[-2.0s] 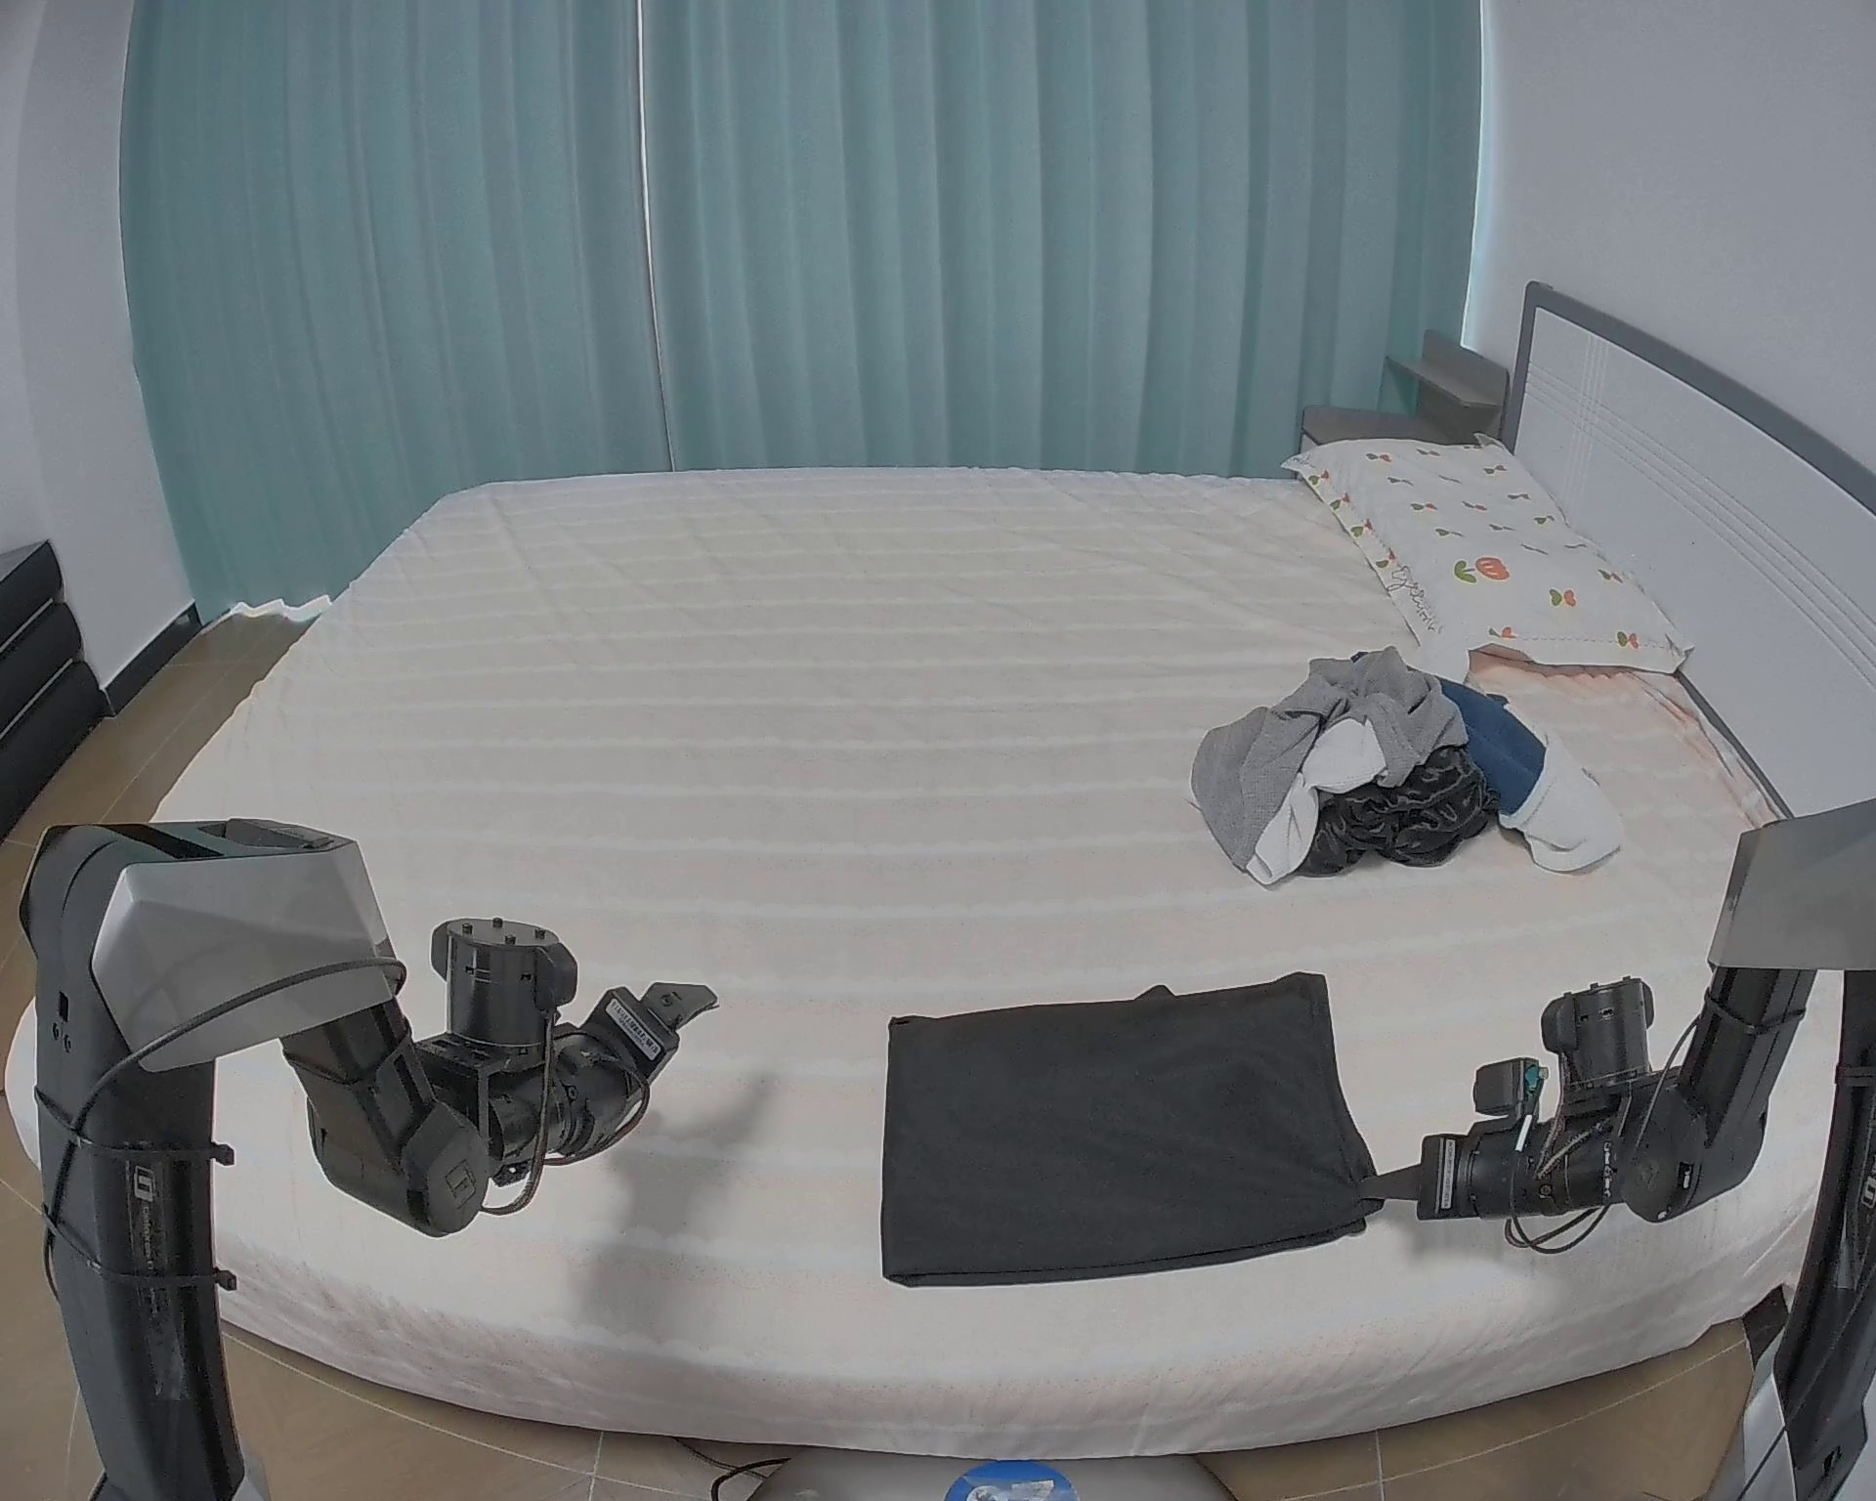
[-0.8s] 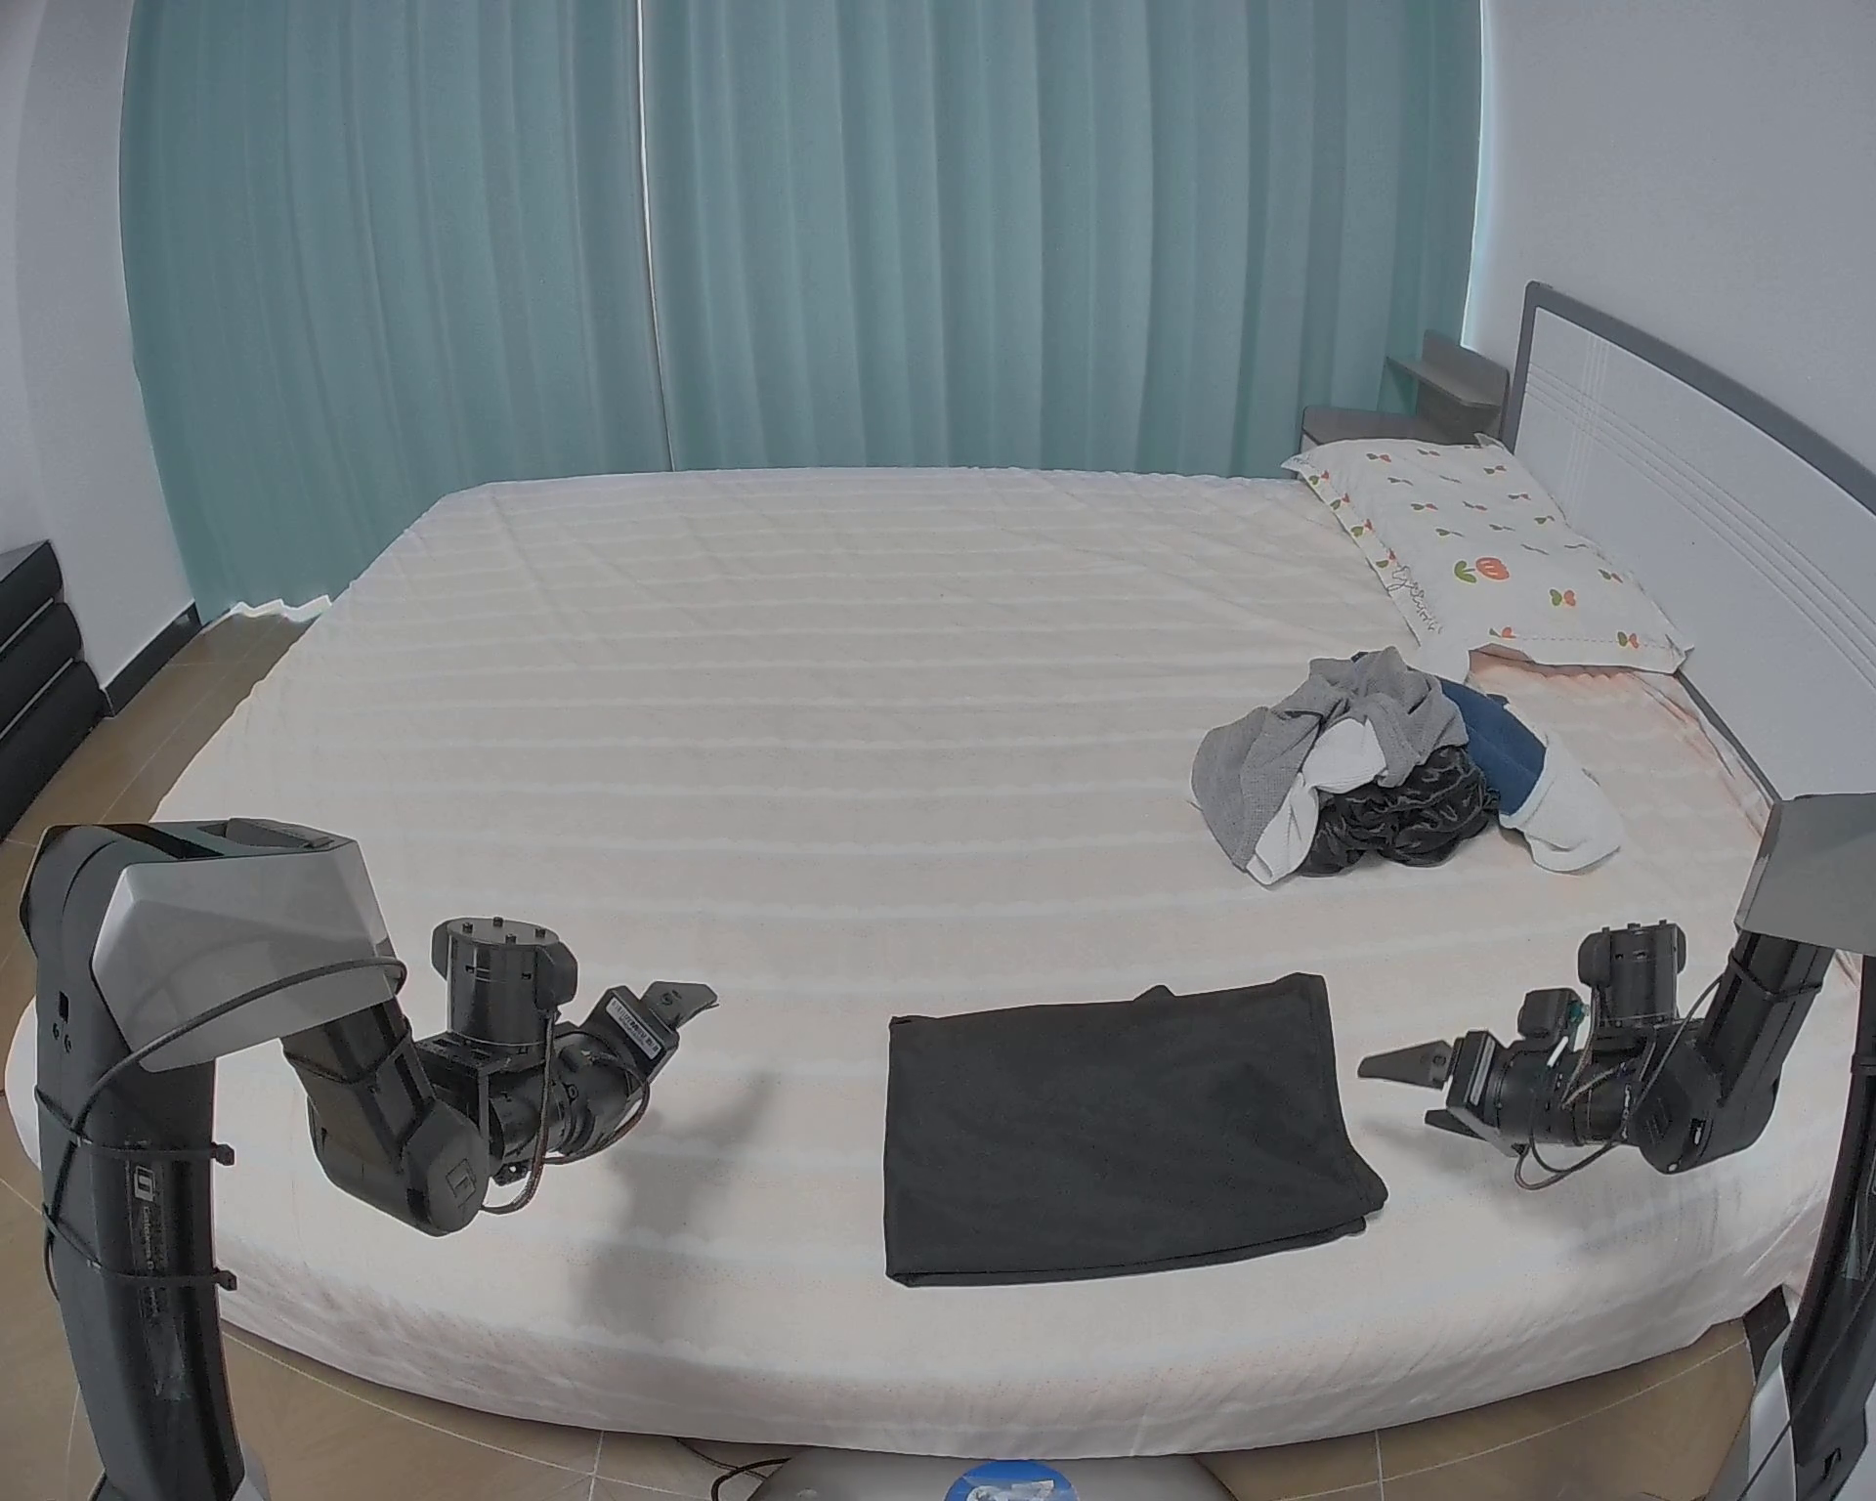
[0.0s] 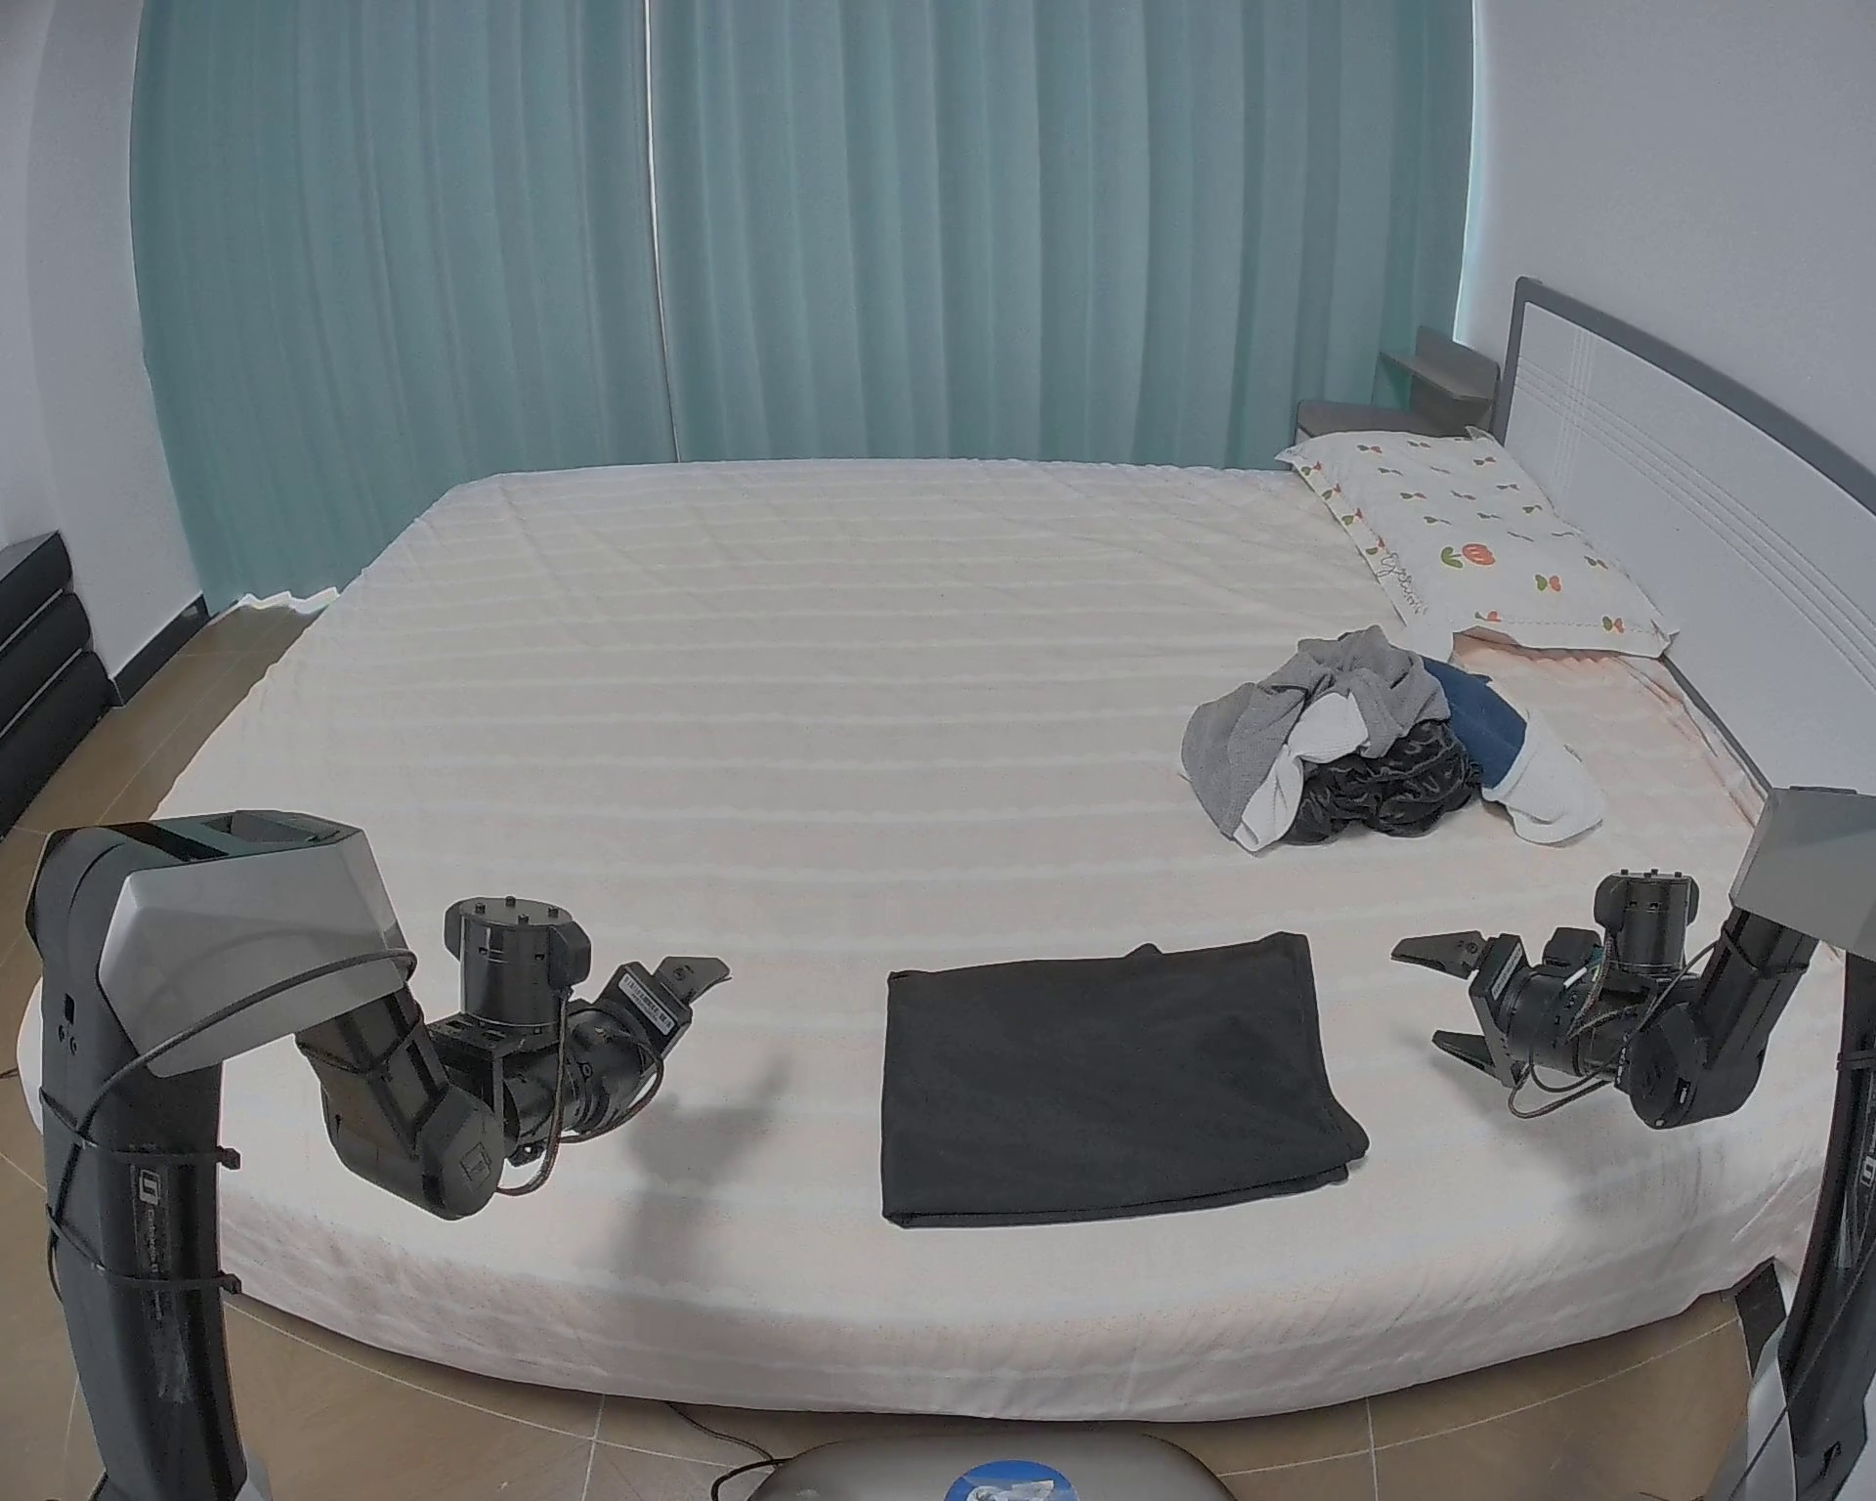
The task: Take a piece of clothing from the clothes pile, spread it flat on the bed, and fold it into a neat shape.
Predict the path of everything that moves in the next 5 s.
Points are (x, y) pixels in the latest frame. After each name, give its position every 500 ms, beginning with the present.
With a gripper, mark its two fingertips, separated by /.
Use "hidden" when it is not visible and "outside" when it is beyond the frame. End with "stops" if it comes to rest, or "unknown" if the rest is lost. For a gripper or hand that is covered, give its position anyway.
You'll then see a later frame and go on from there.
black folded garment: (1111, 1082) (997, 1088) (936, 1102) (923, 1105) stops
robot's left gripper: (652, 1061)/(723, 969) (673, 1053)/(746, 962) (650, 1058)/(740, 989) (663, 1092)/(763, 1037) (682, 1093)/(748, 1057) (709, 1079)/(716, 1075) (699, 1082)/(706, 1078) stops

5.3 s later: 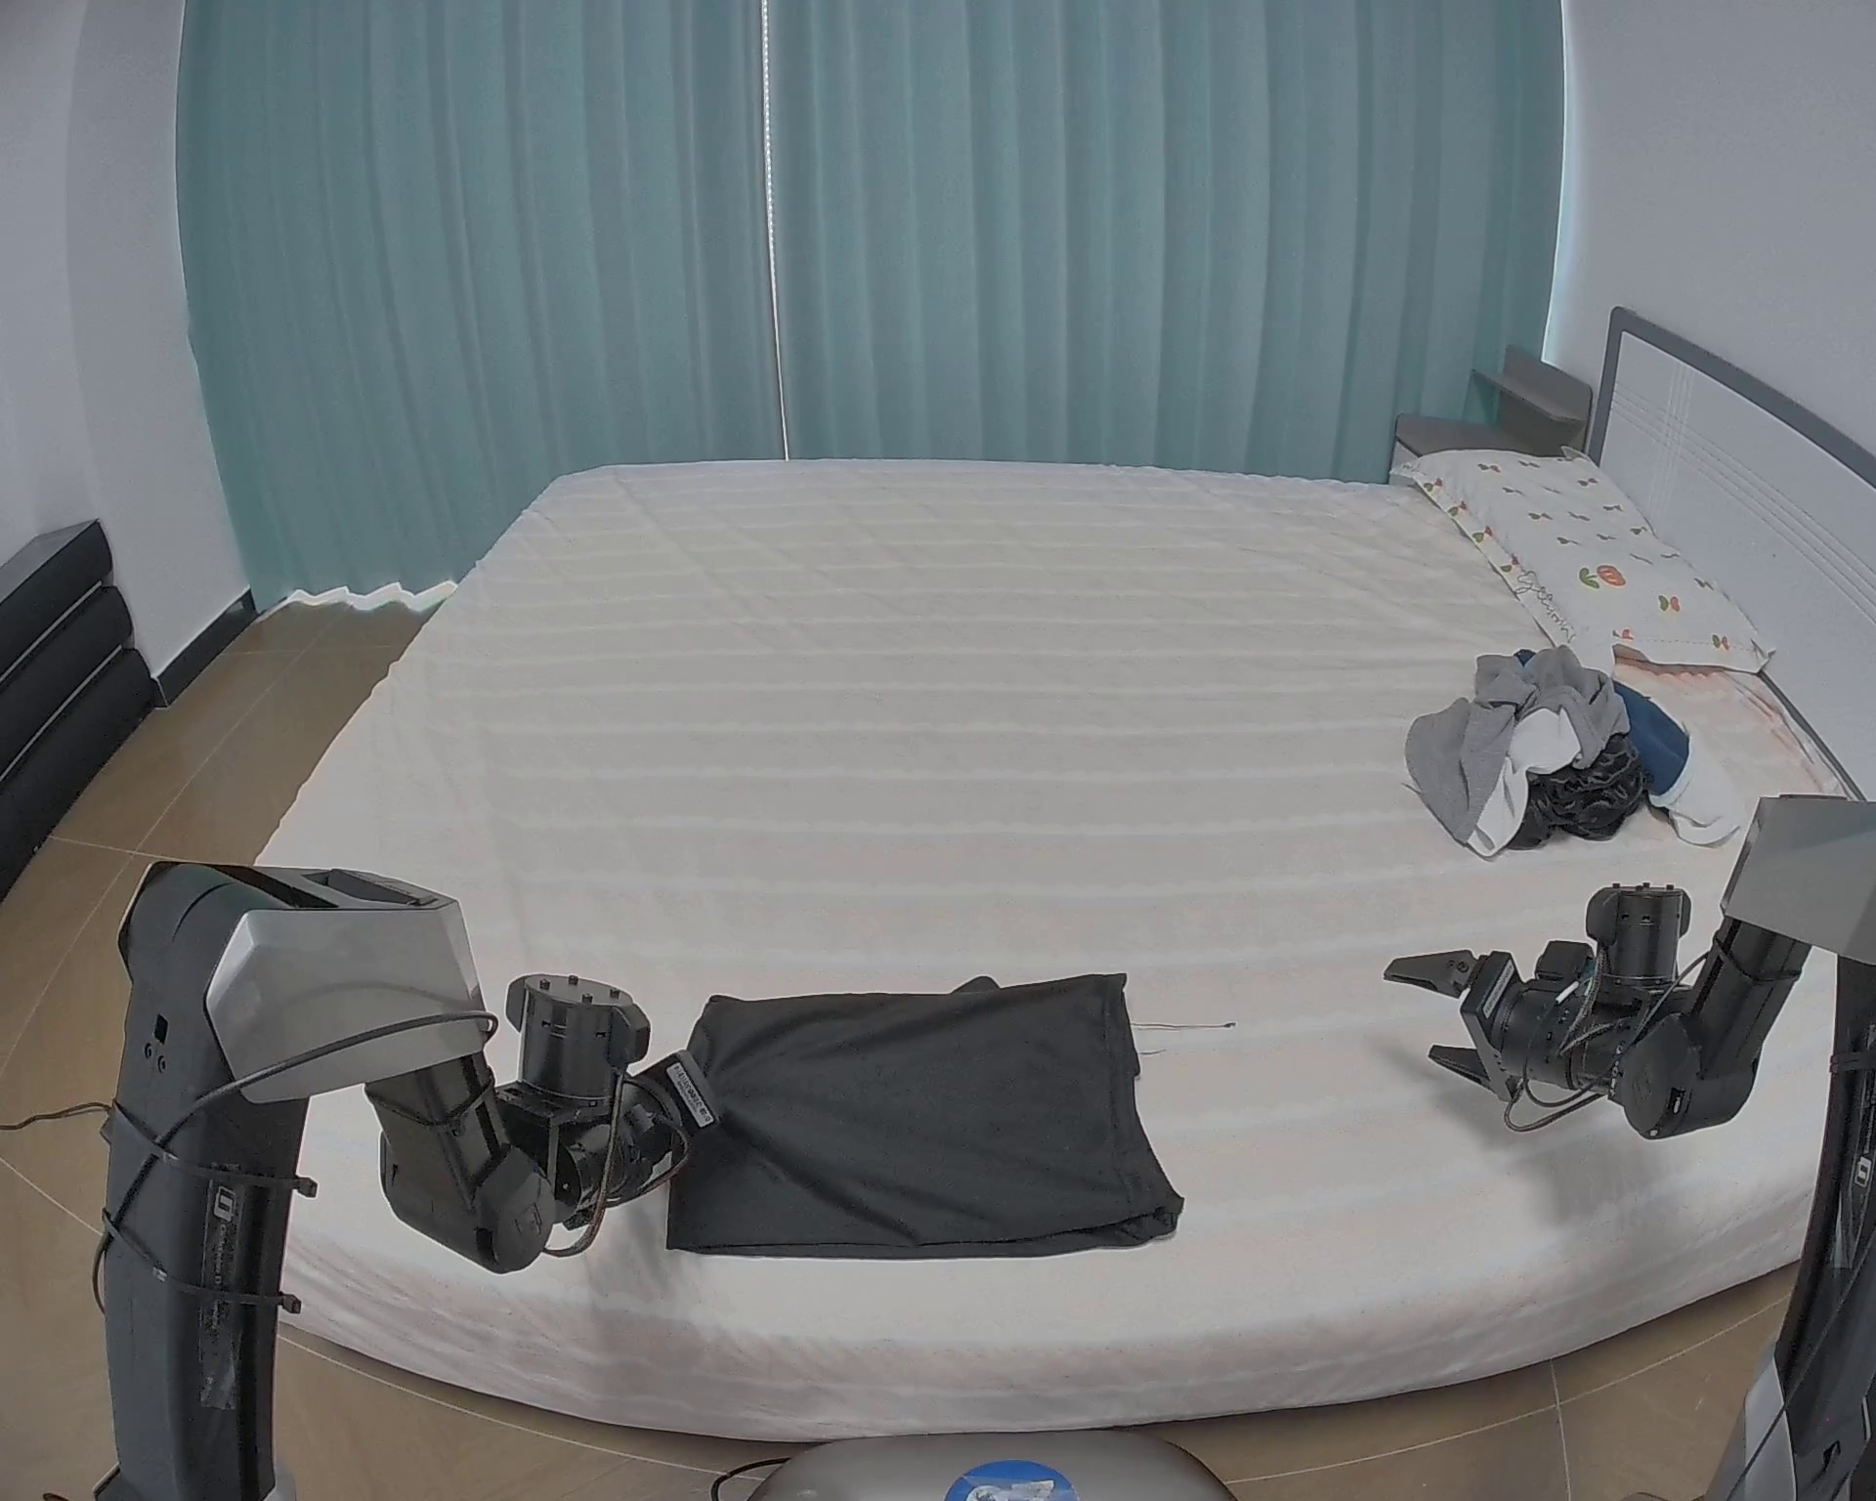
robot's left gripper: (685, 1089)/(692, 1085) (671, 1109)/(711, 1086) (612, 1102)/(704, 1033) (522, 993)/(628, 939) (384, 875)/(506, 826) (204, 890)/(339, 879) (38, 1038)/(157, 1079) outside/(68, 1281) outside/(81, 1222) (119, 1248)/(257, 1360) (103, 1256)/(236, 1334)
robot's right gripper: (1396, 963)/(1438, 1042) (1396, 962)/(1438, 1042) (1399, 958)/(1442, 1038) (1454, 944)/(1517, 1008) (1617, 890)/(1692, 912) (1750, 953)/(1819, 940) (1804, 1139)/(1869, 1053) (1805, 1270)/outside (1806, 1227)/outside (1761, 1263)/(1861, 1194) (1760, 1264)/(1860, 1195)

